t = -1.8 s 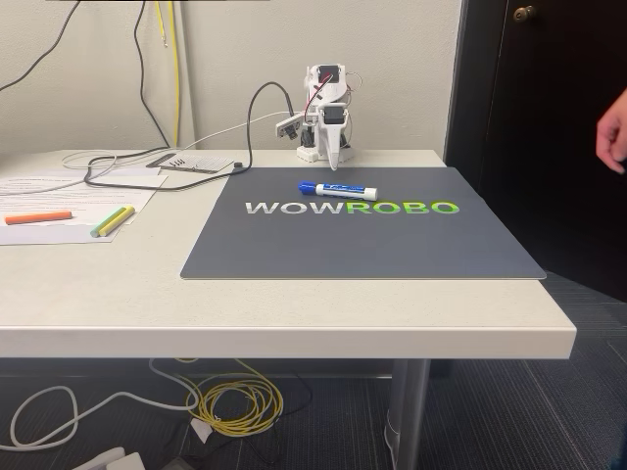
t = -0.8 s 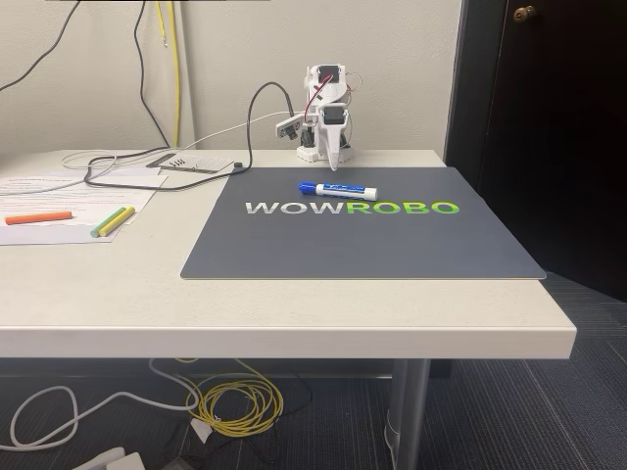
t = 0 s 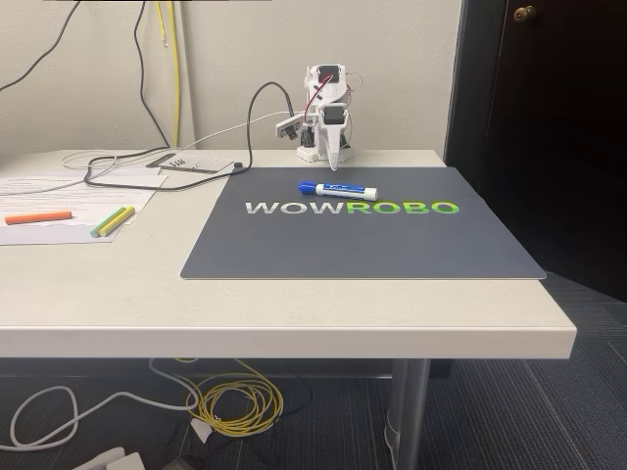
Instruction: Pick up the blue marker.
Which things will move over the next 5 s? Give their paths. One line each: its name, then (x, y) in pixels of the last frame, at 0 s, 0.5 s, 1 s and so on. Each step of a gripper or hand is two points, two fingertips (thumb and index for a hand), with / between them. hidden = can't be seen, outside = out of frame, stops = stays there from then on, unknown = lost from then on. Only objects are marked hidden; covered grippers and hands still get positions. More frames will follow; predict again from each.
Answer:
gripper: (335, 169)/(335, 169) (335, 169)/(335, 169) (334, 169)/(335, 169) (335, 157)/(335, 157) (340, 145)/(340, 145) (342, 159)/(342, 158) (339, 171)/(337, 171) (339, 181)/(336, 184) (339, 186)/(335, 192) stops

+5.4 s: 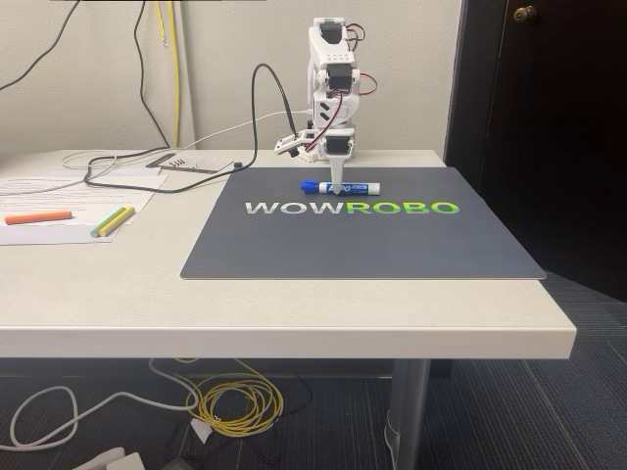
blue marker: (340, 188) (340, 186) (343, 156) (343, 122) (342, 117) (340, 123) stops
gripper: (338, 189)/(337, 192) (339, 187)/(338, 190) (341, 159)/(341, 159) (341, 123)/(341, 121) (339, 121)/(339, 118) (338, 134)/(337, 130) stops

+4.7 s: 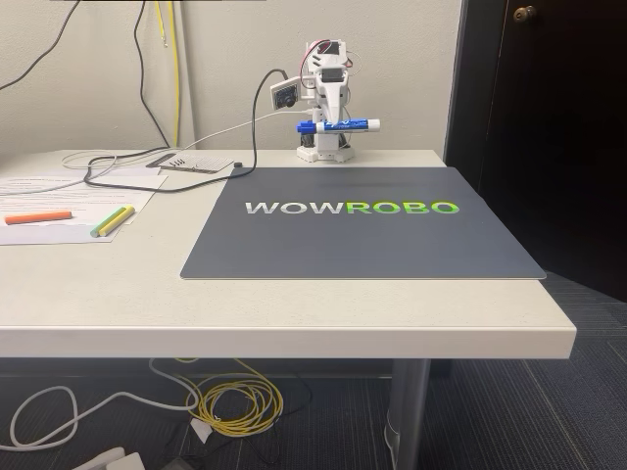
blue marker: (338, 126) (337, 126) (337, 126) (337, 126) (336, 126) (330, 204) (316, 229) (381, 187) (376, 187) (364, 187) (370, 187)
human hand: outside outside outside (625, 151)/(621, 158) (530, 158)/(529, 168) (523, 158)/(526, 169) (333, 235)/(286, 212) (390, 187)/(372, 185) (455, 165)/(418, 143) outside outside
gripper: (335, 134)/(335, 130) (334, 135)/(334, 131) (334, 134)/(334, 130) (335, 134)/(334, 130) (333, 135)/(332, 129) (333, 134)/(332, 128) (335, 143)/(334, 137) (335, 145)/(334, 140) (335, 146)/(335, 141) (345, 146)/(354, 141) (343, 161)/(364, 158)

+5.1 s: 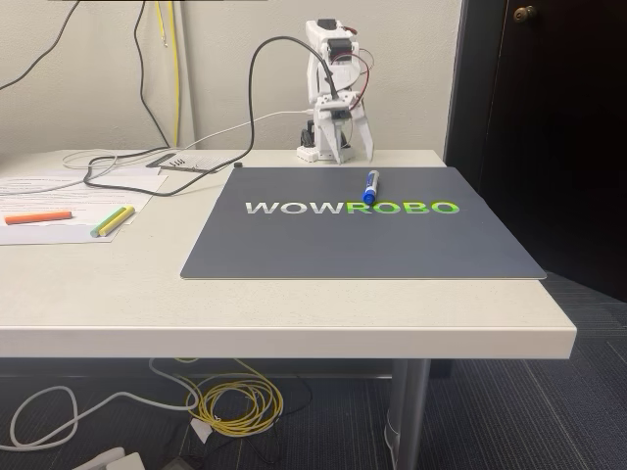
blue marker: (371, 187) (371, 187) (371, 187) (371, 187) (368, 184) (365, 155) (353, 115) (339, 98) (331, 98) (327, 100) (336, 116)
human hand: outside outside outside outside outside outside outside outside outside (562, 161)/(559, 171) (523, 166)/(521, 176)
gripper: (342, 166)/(363, 164) (346, 181)/(366, 180) (366, 180)/(380, 180) (368, 191)/(382, 191) (368, 191)/(375, 191) (369, 153)/(375, 152) (351, 116)/(353, 114) (343, 107)/(343, 103) (333, 106)/(332, 102) stops

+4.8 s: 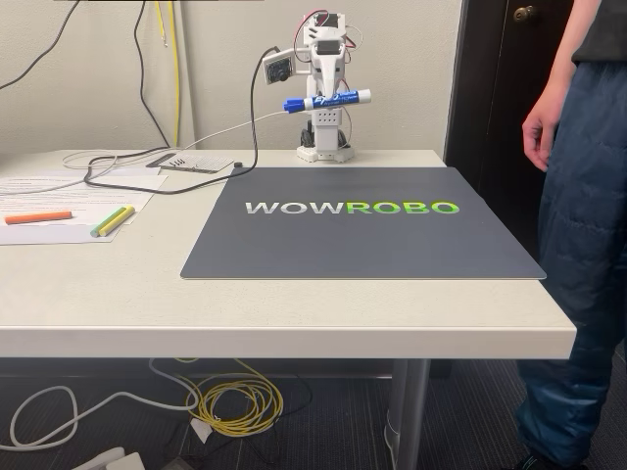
blue marker: (327, 101) (350, 138) (373, 175) (414, 197) (330, 193) (281, 191) (286, 191) stops
human hand: (544, 161)/(545, 171) (492, 174)/(485, 183) (441, 187)/(425, 194) (416, 184)/(397, 191) (344, 185)/(317, 182) (399, 173)/(370, 170) (549, 154)/(521, 160) outside outside outside outside
gripper: (330, 109)/(329, 104) (330, 110)/(329, 102) (330, 114)/(329, 106) (338, 119)/(338, 111) (339, 123)/(340, 116) (339, 124)/(341, 117) (309, 130)/(306, 124) (296, 146)/(314, 142) (271, 170)/(292, 172) (266, 176)/(286, 179) (269, 193)/(292, 196)

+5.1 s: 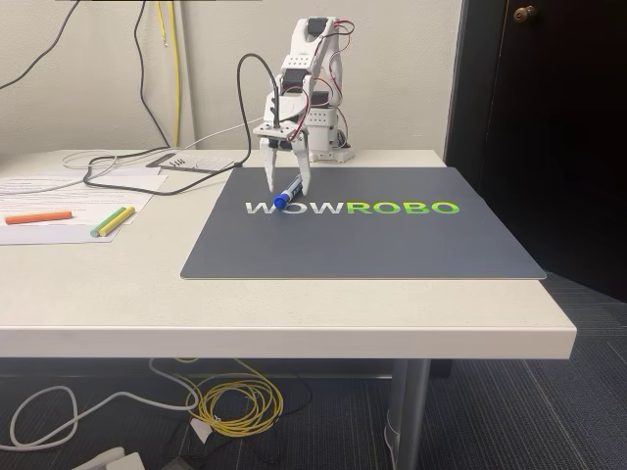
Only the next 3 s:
blue marker: (290, 191) (292, 185) (294, 180) (302, 149) (314, 104) (315, 94) (316, 86)
gripper: (271, 194)/(294, 197) (274, 197)/(286, 199) (279, 196)/(285, 197) (299, 153)/(304, 152) (311, 107)/(312, 103) (315, 99)/(314, 94) (313, 96)/(312, 91)

